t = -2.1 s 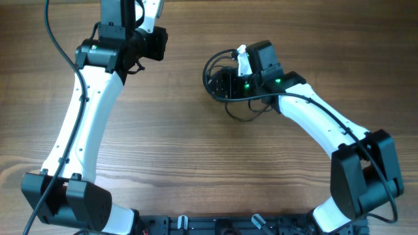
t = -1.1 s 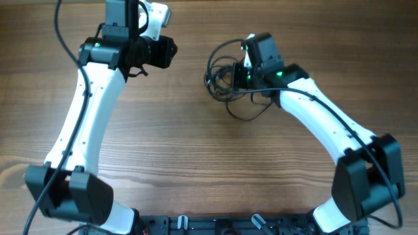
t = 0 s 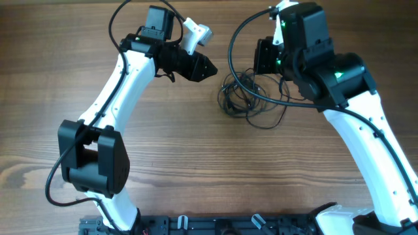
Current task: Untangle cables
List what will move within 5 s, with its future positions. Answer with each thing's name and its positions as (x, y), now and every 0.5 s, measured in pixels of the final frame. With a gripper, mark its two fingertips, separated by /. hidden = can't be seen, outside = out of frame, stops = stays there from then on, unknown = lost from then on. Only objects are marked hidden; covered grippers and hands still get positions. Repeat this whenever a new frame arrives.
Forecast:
thick black cable: (239, 97) (239, 97) (239, 97) (239, 97) (239, 97) (239, 97) (239, 97) (239, 97) (239, 97) (245, 85) (262, 57)
long thin black cable: (248, 101) (248, 101) (248, 101) (248, 101) (248, 101) (248, 101) (248, 101) (248, 101) (248, 101) (253, 90) (263, 62)
thin black cable with small plugs: (258, 99) (258, 99) (258, 99) (258, 99) (258, 99) (258, 99) (258, 99) (258, 99) (258, 99) (265, 88) (281, 63)
robot's left gripper: (209, 66)/(217, 71) (208, 63)/(216, 68) (202, 62)/(211, 66) (189, 59)/(198, 62) (189, 59)/(198, 62) (189, 60)/(198, 62) (187, 56)/(197, 59) (187, 56)/(197, 59) (187, 58)/(197, 62) (187, 61)/(197, 64) (204, 62)/(212, 70)
robot's right gripper: (261, 48)/(262, 48) (249, 59)/(272, 59) (246, 64)/(269, 65) (248, 61)/(267, 61) (250, 66)/(267, 66) (248, 70)/(262, 69) (249, 73)/(261, 72) (250, 76)/(259, 75) (251, 78)/(255, 78) (252, 71)/(252, 71) (268, 34)/(268, 34)

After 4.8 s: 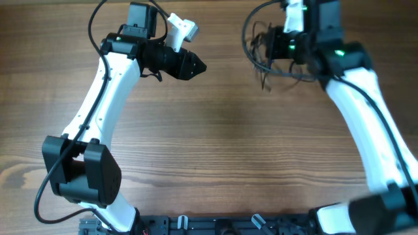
thick black cable: (266, 54) (255, 63) (248, 65) (246, 67) (245, 68) (244, 67) (244, 69) (246, 72) stops
long thin black cable: (268, 59) (255, 68) (245, 71) (241, 73) (240, 73) (239, 71) (238, 72) (241, 76) stops
thin black cable with small plugs: (284, 60) (277, 68) (274, 69) stops
robot's left gripper: (196, 62)/(206, 68) (210, 60)/(216, 69) (222, 63)/(225, 72) (235, 66)/(237, 73) (229, 63)/(234, 72) (225, 51)/(231, 60) (228, 53)/(232, 59) (234, 55)/(236, 59) (237, 55)/(239, 62) (238, 57)/(239, 60) (236, 54)/(240, 66)
robot's right gripper: (266, 36)/(266, 36) (260, 35)/(260, 35) (253, 34)/(253, 34) (248, 36)/(248, 36) (248, 36)/(248, 36) (247, 37)/(247, 37) stops

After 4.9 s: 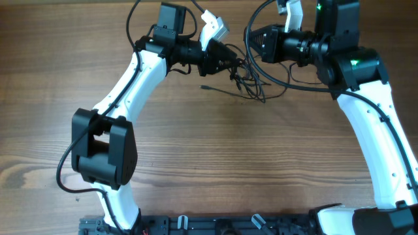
thick black cable: (248, 75) (246, 74) (236, 72) (225, 70) (223, 64) (215, 60) (210, 61) (209, 64) (232, 77) (244, 84) (241, 84)
long thin black cable: (242, 78) (242, 77) (231, 75) (221, 72) (211, 67) (199, 60) (187, 58) (181, 59) (172, 67) (179, 75) (193, 84)
thin black cable with small plugs: (273, 72) (273, 71) (265, 67) (258, 62) (260, 58) (272, 57) (288, 63) (305, 67) (319, 74) (309, 74) (287, 70)
robot's left gripper: (237, 56)/(239, 63) (236, 55)/(240, 65) (240, 62)/(240, 62) (209, 57)/(209, 57) (190, 47)/(190, 47) (155, 42)/(155, 42) (139, 41)/(139, 41) (117, 41)/(117, 41) (100, 45)/(100, 45) (103, 45)/(103, 45) (136, 46)/(136, 46)
robot's right gripper: (245, 38)/(245, 38) (245, 37)/(245, 37) (244, 36)/(244, 35) (253, 39)/(253, 39) (286, 49)/(286, 49) (326, 51)/(326, 51) (350, 52)/(350, 52) (385, 58)/(385, 58) outside (391, 61)/(392, 61) (334, 50)/(334, 51)

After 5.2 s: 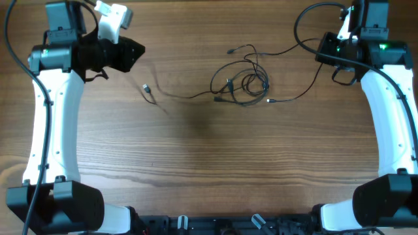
thick black cable: (240, 84) (240, 84) (240, 84) (240, 84) (240, 84) (240, 84) (216, 72) (168, 44) (158, 47) (153, 48) (152, 52)
long thin black cable: (198, 88) (189, 92) (189, 92) (189, 92) (189, 92) (189, 92) (174, 84) (140, 70) (142, 71) (144, 72) (139, 75)
thin black cable with small plugs: (278, 69) (278, 69) (277, 69) (276, 70) (275, 70) (275, 70) (269, 65) (267, 59) (280, 62) (292, 66) (267, 65)
robot's left gripper: (140, 47)/(145, 49) (154, 46)/(177, 58) (183, 55)/(205, 68) (209, 60)/(226, 73) (213, 68)/(224, 76) (218, 72)/(218, 72) (187, 55)/(187, 55) (113, 24)/(113, 24) (92, 29)/(92, 29) (78, 31)/(78, 31) (82, 32)/(82, 32)
robot's right gripper: (326, 50)/(327, 50) (326, 55)/(326, 55) (324, 58)/(324, 58) (318, 58)/(318, 58) (314, 58)/(315, 58) (314, 57)/(315, 57) (320, 56)/(321, 57) (336, 55)/(336, 55) (366, 63)/(366, 64) (384, 69)/(384, 69) (362, 63)/(362, 63)

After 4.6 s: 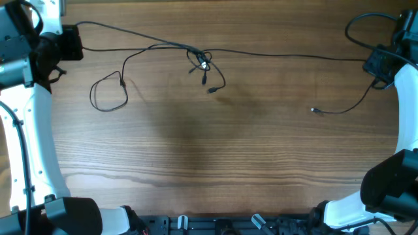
thick black cable: (152, 48) (152, 52) (153, 57) (174, 63) (184, 61) (190, 58) (195, 56) (196, 58) (197, 63) stops
long thin black cable: (145, 72) (138, 76) (131, 80) (143, 76) (151, 79) (156, 83) (160, 87) stops
thin black cable with small plugs: (294, 67) (260, 65) (226, 63) (229, 64) (236, 65) (242, 67) (247, 69) stops
robot's left gripper: (75, 32)/(75, 32) (87, 31)/(87, 31) (121, 29)/(121, 29) (193, 39)/(193, 39) (226, 36)/(226, 36) (169, 18)/(169, 18) (158, 38)/(158, 38) (160, 44)/(160, 44) (162, 55)/(162, 55) stops
robot's right gripper: (384, 69)/(384, 69) (348, 60)/(349, 60) (293, 55)/(317, 55) (297, 55)/(322, 55) (316, 53)/(341, 56) (270, 60)/(286, 58) (222, 63)/(237, 59) (225, 65)/(238, 65) (229, 64)/(241, 64) (227, 64)/(239, 64) (229, 66)/(237, 66)

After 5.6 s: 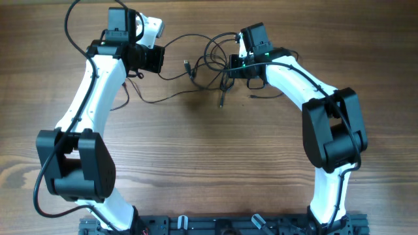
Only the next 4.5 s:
thick black cable: (198, 65) (202, 49) (206, 56) (208, 64) (187, 77) (190, 81) stops
long thin black cable: (160, 87) (165, 78) (167, 78) (173, 82) (165, 94) stops
thin black cable with small plugs: (251, 70) (260, 60) (263, 62) (274, 64) (278, 70) (274, 74) (271, 75) (264, 76) (259, 78) (258, 77)
robot's left gripper: (162, 58)/(162, 58) (165, 56)/(165, 56) (167, 63)/(168, 63) (147, 69)/(147, 69) (126, 70)/(128, 70) (156, 70)/(163, 72) (182, 71)/(195, 76) (201, 70)/(213, 76) (177, 51)/(192, 55) (155, 57)/(171, 59)
robot's right gripper: (233, 68)/(233, 68) (240, 35)/(240, 35) (242, 28)/(242, 28) (293, 24)/(293, 24) (354, 35)/(354, 35) (340, 35)/(340, 35) (324, 33)/(324, 33) (312, 33)/(312, 34) (286, 44)/(287, 44) (288, 37)/(289, 37)

